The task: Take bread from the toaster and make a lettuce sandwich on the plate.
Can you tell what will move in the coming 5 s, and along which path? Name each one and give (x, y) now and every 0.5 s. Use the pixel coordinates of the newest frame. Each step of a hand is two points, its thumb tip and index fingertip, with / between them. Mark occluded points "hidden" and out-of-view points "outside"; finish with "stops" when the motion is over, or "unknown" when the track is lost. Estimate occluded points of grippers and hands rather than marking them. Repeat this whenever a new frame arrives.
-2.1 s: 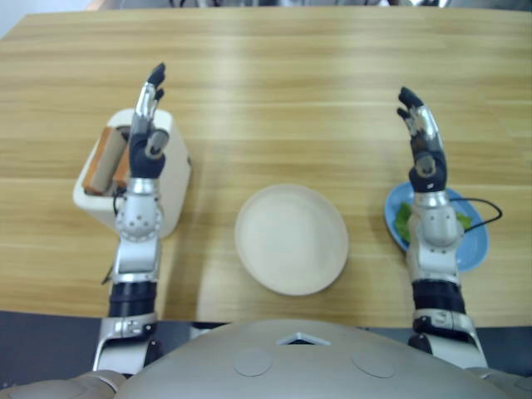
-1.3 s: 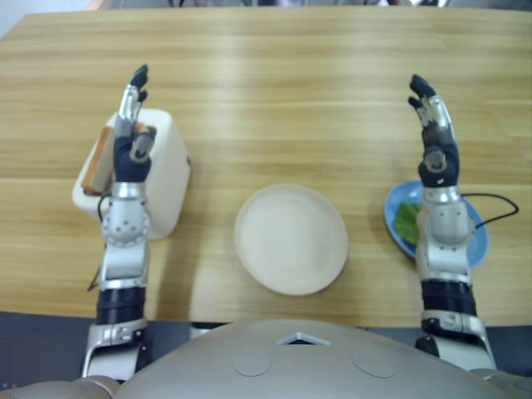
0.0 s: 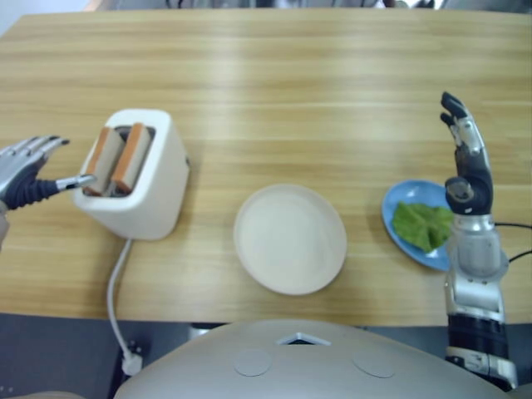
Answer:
slice of white bread: (106, 165) (106, 165) (111, 162) (110, 155) (104, 142) (120, 119) (151, 91) (182, 64) (258, 152) (286, 207) (288, 227)
left robot hand: (96, 178)/(69, 141) (115, 188)/(91, 150) (113, 181)/(100, 151) (107, 162)/(96, 137) (99, 140)/(88, 116) (116, 118)/(107, 89) (149, 94)/(144, 61) (183, 70)/(180, 32) (269, 155)/(278, 128) (298, 209)/(309, 185) (306, 232)/(315, 202)
right robot hand: (451, 185)/(445, 93) (445, 183)/(442, 96) (445, 182)/(442, 96) (445, 182)/(442, 96) (444, 183)/(442, 96) (442, 179)/(439, 93) (438, 173)/(434, 87) (435, 167)/(430, 81) (437, 153)/(433, 70) (435, 149)/(431, 67) (435, 147)/(429, 65)

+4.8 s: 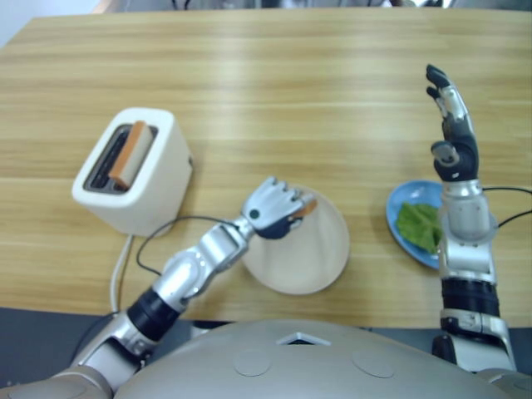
slice of white bread: (288, 219) (287, 237) (286, 244) (285, 244) (285, 244) (285, 244) (285, 244) (285, 244) stops
green lettuce leaf: (429, 226) (429, 226) (429, 226) (430, 225) (428, 223) (426, 222) (426, 222) (424, 221) (421, 221) (427, 217) (430, 212)
left robot hand: (302, 220)/(313, 197) (312, 249)/(319, 208) (292, 216)/(291, 163) (253, 143)/(240, 79) (229, 128)/(214, 59) (218, 129)/(204, 59) (220, 133)/(205, 64) (219, 133)/(205, 65) (220, 135)/(206, 67) stops
right robot hand: (434, 147)/(428, 66) (437, 147)/(430, 64) (432, 158)/(430, 85) (421, 175)/(428, 122) (427, 211)/(424, 162) (436, 237)/(421, 186) (441, 242)/(422, 193) (444, 258)/(421, 209) (431, 254)/(409, 207) (424, 231)/(403, 200) (421, 216)/(403, 195)

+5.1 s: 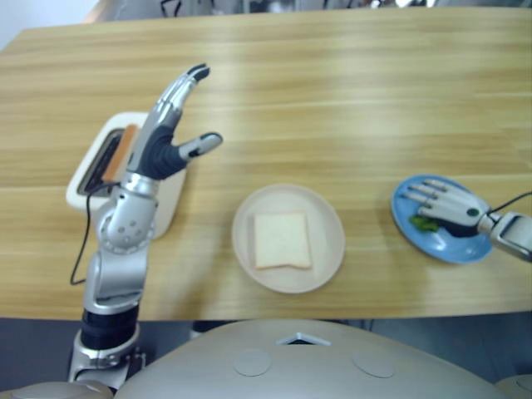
green lettuce leaf: (429, 212) (418, 196) (395, 181) (322, 199) (269, 216) (285, 228) (279, 231) (278, 227) stops
left robot hand: (222, 138)/(209, 70) (224, 136)/(212, 67) (233, 131)/(219, 64) (236, 124)/(221, 58) (237, 118)/(222, 54) (233, 116)/(217, 52) (234, 118)/(218, 53) (238, 120)/(223, 55) (143, 91)/(117, 18) (103, 193)/(81, 151) (127, 183)/(104, 143)
right robot hand: (421, 215)/(402, 195) (415, 204)/(404, 195) (393, 187)/(382, 175) (321, 206)/(308, 195) (266, 224)/(254, 215) (282, 245)/(269, 230) (285, 276)/(254, 223) (289, 269)/(254, 208) (327, 230)/(303, 159) (365, 224)/(356, 150) (366, 226)/(359, 152)

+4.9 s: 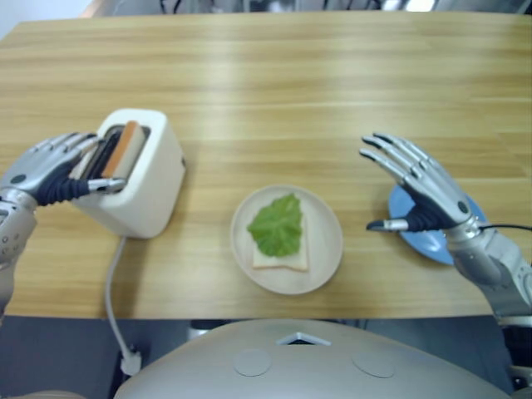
slice of white bread: (125, 160) (128, 160) (129, 157) (127, 152) (124, 142) (126, 136) (127, 118) (129, 96) (202, 94) (256, 146) (285, 184)
blue plate: (439, 222) (439, 222) (439, 222) (441, 223) (445, 227) stops
left robot hand: (125, 183)/(101, 140) (135, 186)/(112, 154) (130, 177)/(113, 154) (121, 159)/(106, 142) (118, 134)/(101, 120) (115, 119)/(98, 109) (113, 101)/(95, 89) (112, 82)/(93, 67) (196, 89)/(182, 64) (259, 150)/(254, 125) (281, 195)/(282, 168)
right robot hand: (367, 226)/(360, 151) (364, 226)/(357, 152) (363, 227)/(356, 154) (364, 226)/(356, 154) (364, 224)/(357, 152) (365, 223)/(358, 153) (364, 222)/(357, 152) (362, 220)/(356, 150) (369, 201)/(369, 135) (367, 190)/(370, 126) (338, 191)/(330, 127)

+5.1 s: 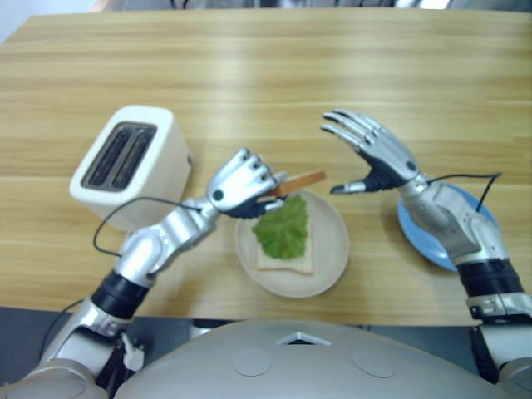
slice of white bread: (284, 245) (286, 248) (287, 249) (288, 251) (288, 253) (286, 254) (281, 253) (279, 255) (284, 261) (284, 260) (285, 256)
slice of white bread: (290, 190) (293, 212) (295, 220) (298, 226) (296, 230) (293, 234) (285, 234) (281, 236) (289, 240) (290, 238) (291, 234)
green lettuce leaf: (282, 229) (288, 232) (290, 232) (293, 234) (292, 236) (291, 237) (285, 238) (283, 240) (288, 246) (289, 245) (291, 241)
beige plate: (293, 242) (293, 242) (293, 242) (294, 244) (294, 245) (293, 247) (286, 246) (284, 248) (291, 253) (292, 251) (293, 247)
blue plate: (449, 227) (449, 227) (449, 227) (449, 227) (448, 226) (445, 225) (436, 222) (433, 221) (446, 229) stops
left robot hand: (283, 202)/(286, 175) (288, 227)/(293, 202) (291, 241)/(298, 218) (295, 252)/(303, 228) (295, 256)/(302, 231) (293, 258)/(301, 225) (288, 244)/(302, 181) (255, 223)/(269, 146) (206, 254)/(218, 201) (202, 286)/(209, 266) (223, 297)/(230, 291)
right robot hand: (331, 191)/(321, 127) (315, 215)/(295, 153) (319, 239)/(290, 177) (327, 257)/(299, 206) (327, 269)/(296, 218) (325, 278)/(292, 228) (318, 276)/(285, 228) (321, 267)/(288, 215) (361, 235)/(331, 173) (387, 271)/(369, 249) (365, 299)/(353, 296)

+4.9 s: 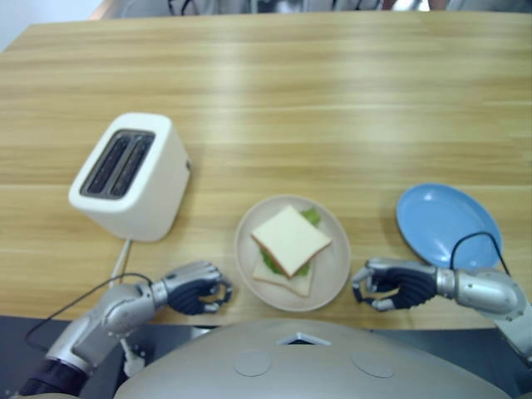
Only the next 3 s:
slice of white bread: (285, 262) (286, 232) (283, 203) (280, 188) stops
slice of white bread: (291, 239) (293, 211) (290, 184) (286, 169) stops
green lettuce leaf: (290, 247) (292, 218) (289, 190) (285, 175) stops
beige plate: (293, 253) (293, 223) (290, 195) (286, 180) stops
left robot hand: (220, 305)/(227, 299) (235, 267)/(241, 260) (244, 234)/(249, 227) (240, 226)/(248, 203) (229, 239)/(249, 180) (169, 170)/(170, 67) (172, 167)/(171, 66)
right robot hand: (371, 303)/(359, 299) (340, 287)/(330, 283) (315, 261)/(308, 256) (335, 234)/(315, 218) (409, 228)/(352, 186) (450, 199)/(400, 91) (445, 200)/(397, 92)

